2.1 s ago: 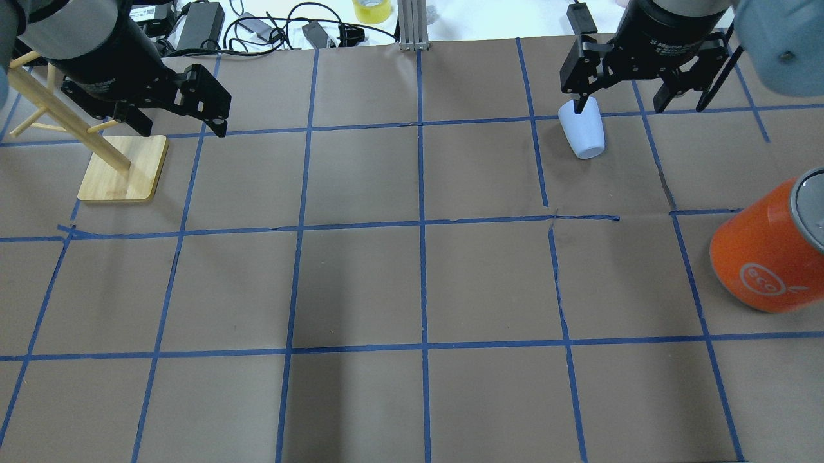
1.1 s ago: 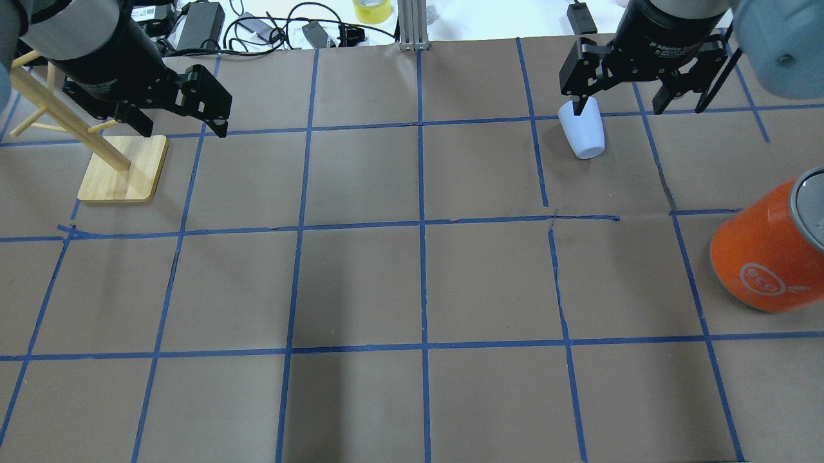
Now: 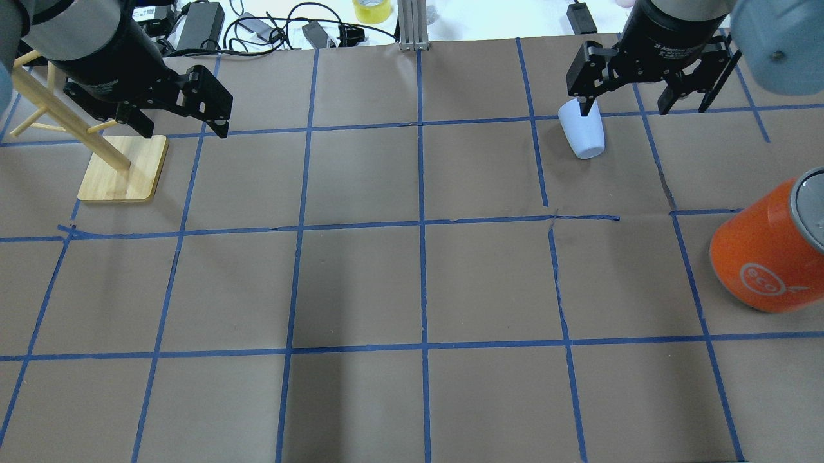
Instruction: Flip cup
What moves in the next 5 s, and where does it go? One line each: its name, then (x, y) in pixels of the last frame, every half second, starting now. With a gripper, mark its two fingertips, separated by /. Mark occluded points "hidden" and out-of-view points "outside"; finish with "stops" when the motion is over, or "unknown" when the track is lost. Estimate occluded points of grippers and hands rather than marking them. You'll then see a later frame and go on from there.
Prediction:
pale blue cup: (582, 129) (582, 129) (581, 128) (574, 126) (566, 123) (556, 121) (466, 135) (403, 163) (393, 177) (392, 187) (397, 198)
robot's right gripper: (587, 109)/(659, 108) (596, 102)/(656, 101) (578, 118)/(625, 117) (567, 132)/(609, 129) (567, 134)/(601, 132) (539, 127)/(572, 122) (450, 147)/(479, 130) (400, 180)/(418, 153) (394, 198)/(401, 166) (399, 209)/(401, 177) (403, 217)/(405, 180)

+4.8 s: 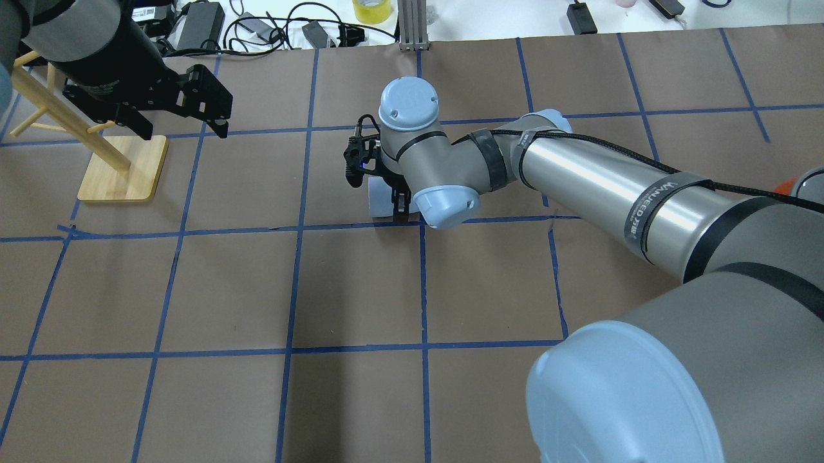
robot's left gripper: (154, 135)/(222, 131) (153, 134)/(222, 131) (168, 137)/(233, 132) (195, 139)/(253, 126) (264, 141)/(306, 117) (318, 162)/(348, 133) (343, 184)/(368, 156) (353, 194)/(375, 166) (366, 193)/(385, 164) (380, 192)/(397, 164) (397, 183)/(404, 169)
robot's right gripper: (401, 214)/(403, 181) (404, 213)/(407, 172) (457, 187)/(466, 141) (570, 169)/(599, 125) (586, 154)/(646, 132) (599, 130)/(673, 128) (594, 110)/(667, 110) stops

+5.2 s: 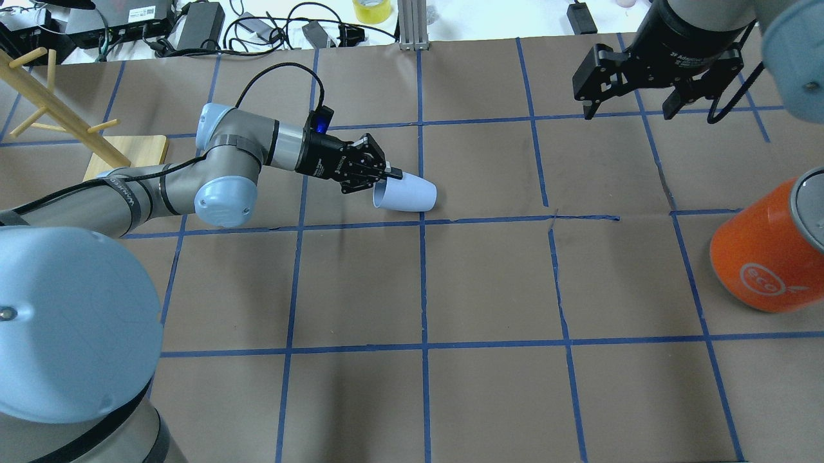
pale blue cup: (404, 193) (398, 183) (359, 143) (298, 141) (238, 139) (231, 147) (233, 150) stops
robot's left gripper: (401, 176)/(402, 175) (397, 154)/(399, 152) (363, 124)/(364, 123) (300, 132)/(302, 131) (249, 131)/(251, 131) (247, 144)/(250, 145) (247, 151)/(256, 152) (210, 138)/(250, 143) (200, 112)/(258, 119) (183, 120)/(252, 127) (161, 121)/(230, 123)

